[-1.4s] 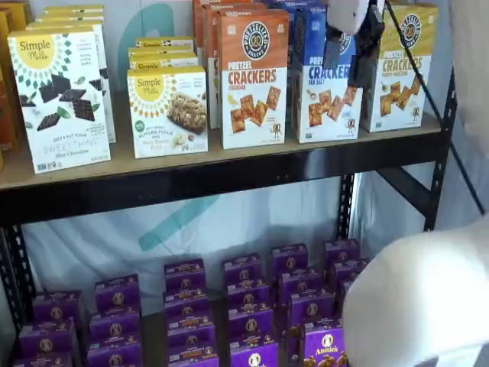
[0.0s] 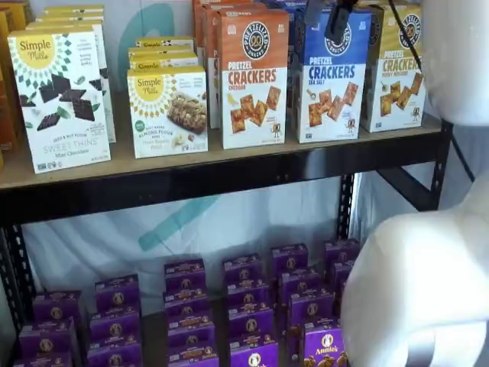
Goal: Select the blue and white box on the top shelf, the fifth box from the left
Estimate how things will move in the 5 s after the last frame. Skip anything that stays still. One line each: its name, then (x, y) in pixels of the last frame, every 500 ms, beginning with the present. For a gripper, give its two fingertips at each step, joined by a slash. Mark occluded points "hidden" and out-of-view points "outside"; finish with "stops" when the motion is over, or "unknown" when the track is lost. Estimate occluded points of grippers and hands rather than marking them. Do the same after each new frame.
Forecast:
robot gripper: (310, 24)/(332, 41) (306, 20)/(324, 35) (303, 15)/(317, 30) (300, 11)/(311, 26) (303, 14)/(315, 30) (306, 18)/(320, 35) (310, 22)/(324, 39) (312, 24)/(327, 41) (314, 26)/(330, 43) (315, 28)/(331, 45) (316, 31)/(329, 47)

